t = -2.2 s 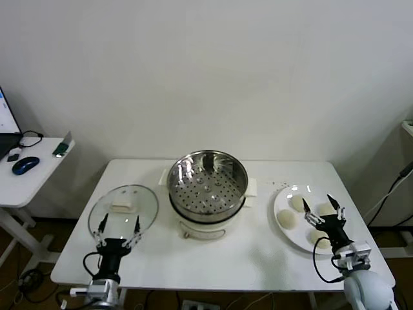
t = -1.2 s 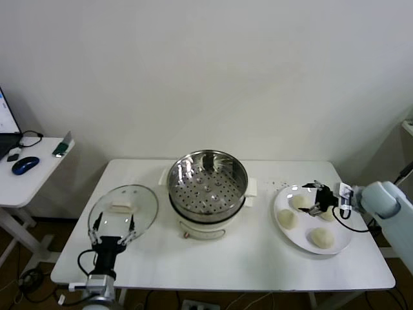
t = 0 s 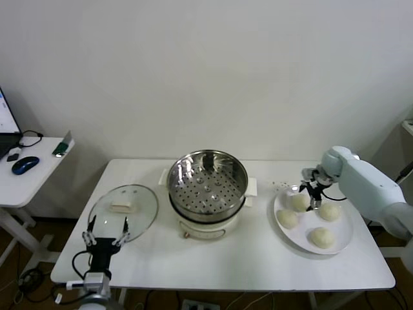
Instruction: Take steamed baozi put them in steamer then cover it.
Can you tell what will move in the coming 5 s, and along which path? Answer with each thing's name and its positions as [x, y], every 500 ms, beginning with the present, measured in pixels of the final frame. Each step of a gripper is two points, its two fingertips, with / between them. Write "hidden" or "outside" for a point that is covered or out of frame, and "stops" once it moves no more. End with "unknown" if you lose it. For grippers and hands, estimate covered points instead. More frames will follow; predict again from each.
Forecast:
white baozi: [300, 203] [299, 202] [298, 191] [285, 162] [239, 151] [212, 163] [208, 172] stops
robot's left gripper: [95, 215]/[124, 216] [95, 216]/[125, 217] [94, 218]/[124, 219] [100, 220]/[129, 221] [104, 223]/[133, 224] [100, 222]/[129, 223] [99, 222]/[129, 223] [99, 223]/[129, 225] [99, 222]/[129, 224] [99, 223]/[129, 224] [96, 226]/[127, 227]
robot's right gripper: [301, 193]/[308, 212] [300, 195]/[306, 211] [300, 187]/[307, 201] [273, 150]/[286, 162] [223, 148]/[241, 154] [201, 165]/[219, 167] [201, 173]/[220, 173] [201, 169]/[223, 170] [221, 144]/[243, 153] [274, 164]/[286, 185] [292, 197]/[300, 218]

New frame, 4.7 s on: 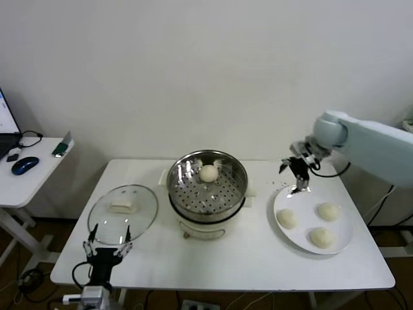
white baozi: [287, 219] [287, 219] [287, 219] [287, 215] [284, 193] [261, 154] [219, 164] [192, 176] [188, 186] [188, 189] [188, 190]
robot's left gripper: [97, 223]/[127, 224] [96, 227]/[126, 228] [96, 229]/[126, 230] [97, 229]/[127, 230] [99, 228]/[130, 230] [110, 227]/[139, 230] [112, 230]/[142, 234] stops
robot's right gripper: [285, 181]/[295, 202] [292, 204]/[299, 225] [288, 210]/[293, 231] [288, 210]/[292, 227] [287, 181]/[290, 198] [253, 139]/[256, 156] [209, 151]/[212, 167] [190, 173]/[194, 189] [189, 181]/[193, 197] [192, 176]/[197, 195] [233, 163]/[240, 184]

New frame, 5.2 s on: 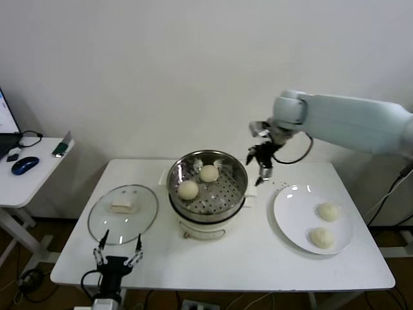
white baozi: [322, 238] [322, 238] [322, 238] [322, 238] [322, 237] [319, 229] [297, 192] [258, 169] [219, 181] [212, 202] [212, 205]
robot's left gripper: [108, 230]/[138, 233] [103, 234]/[134, 236] [100, 239]/[131, 240] [100, 240]/[131, 242] [100, 240]/[131, 242] [102, 240]/[132, 242] [106, 239]/[136, 241] [110, 239]/[140, 241] stops
robot's right gripper: [257, 168]/[265, 189] [304, 197]/[314, 220] [317, 220]/[328, 243] [320, 226]/[331, 249] [321, 229]/[330, 247] [318, 223]/[328, 241] [293, 175]/[309, 188] [244, 157]/[264, 164] [207, 184]/[227, 184] [205, 203]/[225, 202] [203, 202]/[228, 200]

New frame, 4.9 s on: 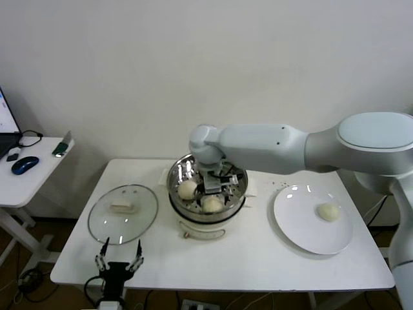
white baozi: [328, 211] [328, 211] [328, 211] [328, 211] [328, 211] [328, 209] [327, 205] [321, 193] [276, 149] [233, 156] [229, 177]
robot's left gripper: [109, 237]/[138, 238] [107, 236]/[137, 238] [110, 235]/[139, 238] [107, 238]/[136, 241] [106, 243]/[135, 246] [107, 244]/[136, 247] [107, 245]/[136, 248] [109, 243]/[139, 246] [119, 241]/[148, 245] [123, 240]/[152, 244] [123, 238]/[152, 242]
robot's right gripper: [203, 205]/[228, 203] [210, 177]/[234, 181] [264, 159]/[280, 177] [315, 184]/[328, 204] [330, 199]/[340, 219] [327, 202]/[336, 222] [326, 205]/[334, 221] [318, 186]/[324, 201] [275, 142]/[277, 158] [236, 149]/[238, 165] [231, 169]/[234, 185]

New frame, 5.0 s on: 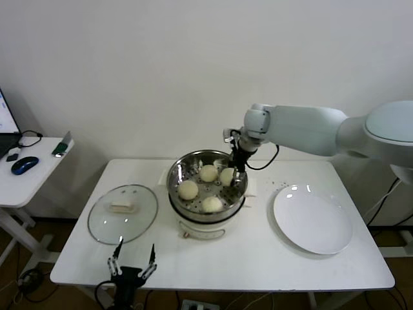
white baozi: [229, 177] [228, 183] [228, 187] stops
robot's left gripper: [123, 238]/[152, 242] [122, 241]/[151, 245] [122, 239]/[152, 244] [121, 237]/[150, 242] [112, 230]/[143, 234] [113, 226]/[143, 232] [102, 220]/[131, 228] [101, 207]/[117, 221] [114, 200]/[121, 216] [117, 194]/[122, 209] [120, 186]/[124, 201]
robot's right gripper: [231, 169]/[234, 185] [230, 179]/[232, 195] [230, 175]/[233, 195] [234, 158]/[236, 178] [247, 142]/[242, 162] [269, 136]/[254, 152] [292, 153]/[271, 162] [317, 186]/[294, 189] [331, 204]/[306, 206] [336, 206]/[310, 207] [336, 205]/[310, 207]

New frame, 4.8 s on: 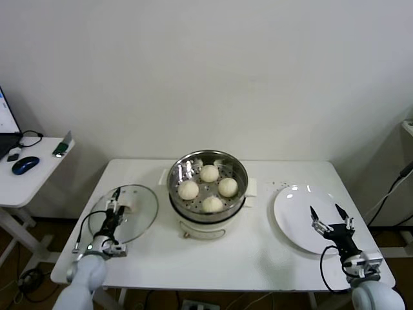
glass lid with white handle: [123, 214] [121, 212] [118, 211] [102, 204] [117, 192] [139, 178] [173, 179] [205, 180] [207, 181] stops
robot's left gripper: [119, 190]/[124, 204] [121, 183]/[125, 196] [120, 189]/[122, 192] [109, 183]/[109, 185] [94, 162]/[95, 163] [131, 151]/[132, 153] [178, 145]/[179, 147] [201, 151]/[201, 153] [207, 153]/[208, 155] stops
robot's right gripper: [336, 205]/[310, 207] [333, 206]/[307, 207] [330, 206]/[305, 207] [329, 202]/[304, 205] [326, 196]/[301, 200] [320, 191]/[297, 195] [323, 192]/[300, 196] [328, 195]/[304, 199] stops

